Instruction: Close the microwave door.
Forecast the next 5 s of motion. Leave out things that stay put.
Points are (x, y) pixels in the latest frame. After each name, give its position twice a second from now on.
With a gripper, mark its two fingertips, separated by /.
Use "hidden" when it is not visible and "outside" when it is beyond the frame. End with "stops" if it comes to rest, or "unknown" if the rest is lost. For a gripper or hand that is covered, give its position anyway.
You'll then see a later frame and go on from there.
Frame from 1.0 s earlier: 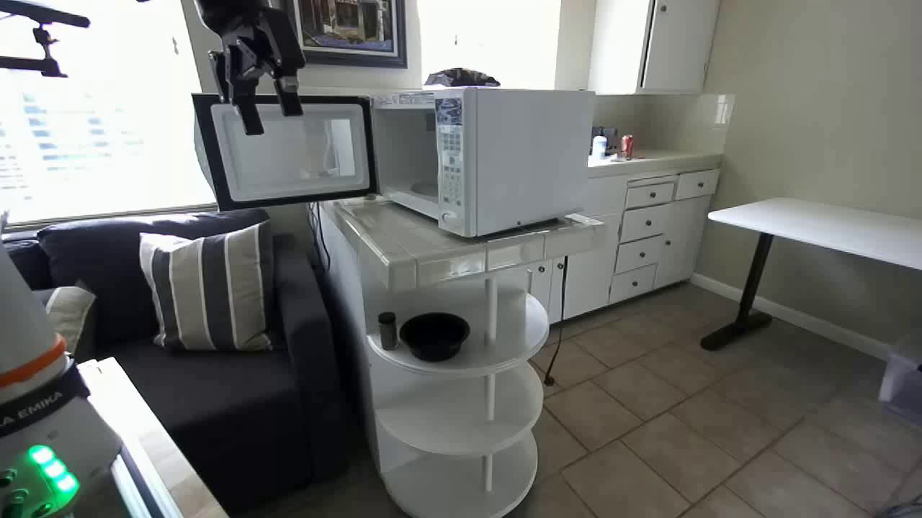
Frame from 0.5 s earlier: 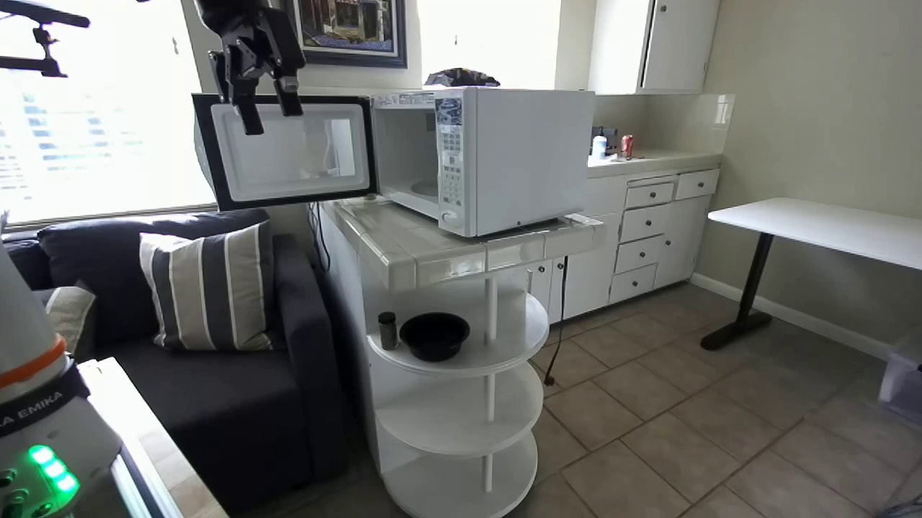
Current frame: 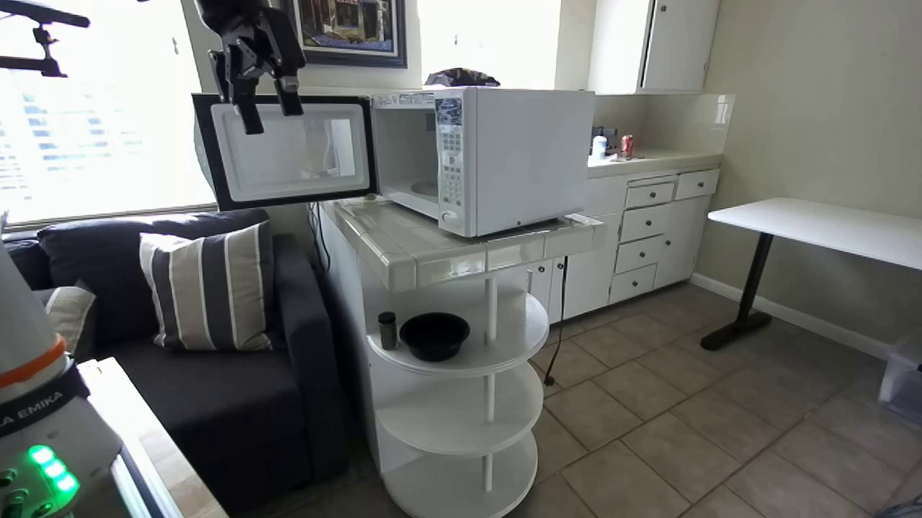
gripper: (297, 115)/(260, 134) (272, 59)/(233, 78) (261, 39)/(222, 54) (252, 49)/(233, 54) (228, 60)/(228, 60) (220, 81)/(220, 81) (225, 88)/(225, 88) (228, 93)/(228, 93) (228, 93)/(227, 93) (233, 93)/(233, 93) (252, 97)/(251, 97)

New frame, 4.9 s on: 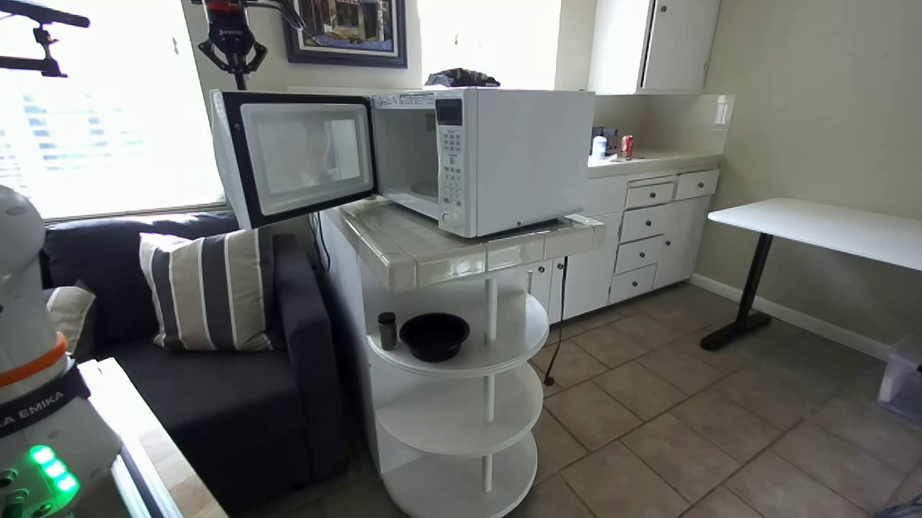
white microwave door: (291, 154) (310, 155) (331, 155) (352, 155) (382, 157) (387, 155) (392, 155) (397, 154) stops
gripper: (247, 93)/(246, 93) (267, 113)/(266, 113) (297, 109)/(297, 109) (331, 113)/(331, 113) (361, 120)/(360, 120) (359, 118)/(359, 118) (383, 116)/(382, 116) (403, 119)/(403, 120) (417, 121)/(417, 121) (417, 133)/(417, 134) (395, 157)/(388, 160)

